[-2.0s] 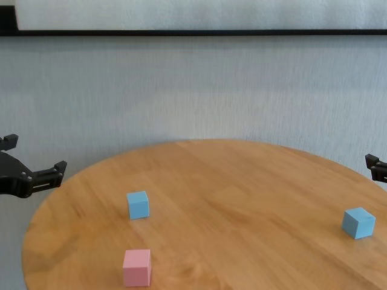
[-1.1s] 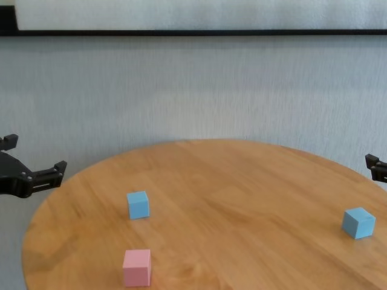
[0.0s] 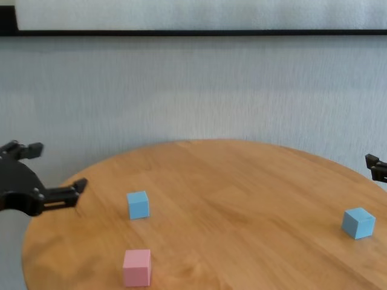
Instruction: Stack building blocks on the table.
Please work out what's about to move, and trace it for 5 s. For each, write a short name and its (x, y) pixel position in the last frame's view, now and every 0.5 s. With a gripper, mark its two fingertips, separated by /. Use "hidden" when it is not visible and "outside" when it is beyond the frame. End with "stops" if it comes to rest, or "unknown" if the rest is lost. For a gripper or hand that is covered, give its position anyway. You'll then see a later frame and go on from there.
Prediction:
left gripper: (41, 147)/(85, 182) (91, 155)/(131, 200) (119, 205)/(152, 251) (123, 215)/(156, 260) (127, 226)/(159, 271) (130, 233)/(162, 277) (132, 233)/(163, 276) (132, 236)/(163, 276) (136, 239)/(165, 277) (145, 247)/(164, 276) (144, 248)/(162, 274)

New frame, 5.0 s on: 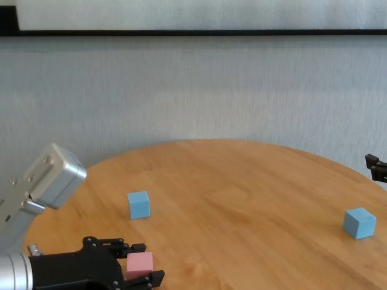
pink cube: (140, 269) (137, 227) (177, 194) (206, 201) (213, 212) (221, 224) (222, 229) (218, 231) stops
left gripper: (144, 248)/(162, 274) (139, 207)/(158, 230) (177, 176)/(197, 198) (207, 182)/(226, 204) (214, 193)/(234, 215) (221, 204)/(241, 227) (207, 192)/(231, 218) (178, 165)/(210, 197) (138, 160)/(172, 194) (101, 175)/(137, 210) (104, 174)/(139, 210)

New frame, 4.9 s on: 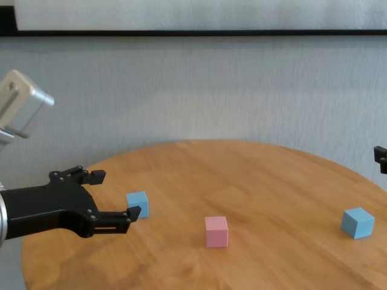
light blue cube: (359, 223) (359, 223) (359, 223) (359, 223) (359, 223) (359, 223) (359, 223) (359, 223) (359, 223) (358, 219) (341, 199)
right gripper: (377, 151)/(386, 142) (362, 193)/(386, 184) (354, 201)/(386, 191) (347, 208)/(386, 198) (340, 213)/(386, 204) (337, 218)/(386, 208) (338, 217)/(386, 208) (337, 219)/(385, 210) (339, 221)/(380, 213) (344, 217)/(373, 211) (328, 199)/(356, 192)

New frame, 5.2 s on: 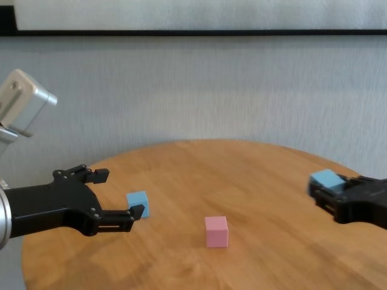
light blue cube: (326, 185) (274, 199) (251, 206) (231, 207) (222, 204) (218, 207) (215, 210) stops
right gripper: (312, 187)/(340, 179) (259, 202)/(288, 192) (238, 208)/(265, 199) (219, 209)/(244, 200) (209, 205)/(234, 196) (205, 207)/(229, 198) (202, 211)/(226, 201) (201, 211)/(225, 201) (201, 211)/(225, 201) (197, 211)/(229, 197) (198, 193)/(241, 177)

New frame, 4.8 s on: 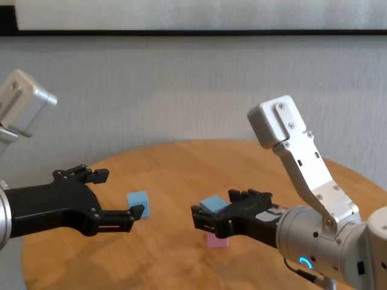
left gripper: (107, 173)/(141, 208) (107, 173)/(141, 208) (107, 173)/(141, 208) (95, 176)/(132, 211) (71, 182)/(112, 215) (73, 183)/(113, 212) (85, 179)/(122, 205) (90, 182)/(126, 206) (99, 183)/(134, 207) (108, 184)/(142, 208) (116, 185)/(150, 209)
right gripper: (194, 210)/(232, 194) (208, 178)/(254, 162) (271, 164)/(318, 152) (303, 157)/(351, 148) stops

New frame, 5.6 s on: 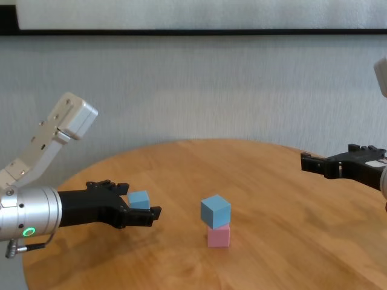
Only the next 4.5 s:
left gripper: (127, 187)/(159, 210) (128, 187)/(159, 210) (128, 187)/(159, 210) (130, 188)/(160, 212) (129, 191)/(159, 214) (128, 192)/(158, 215) (130, 192)/(158, 213) (132, 193)/(157, 212) (134, 193)/(156, 211) (135, 194)/(155, 210)

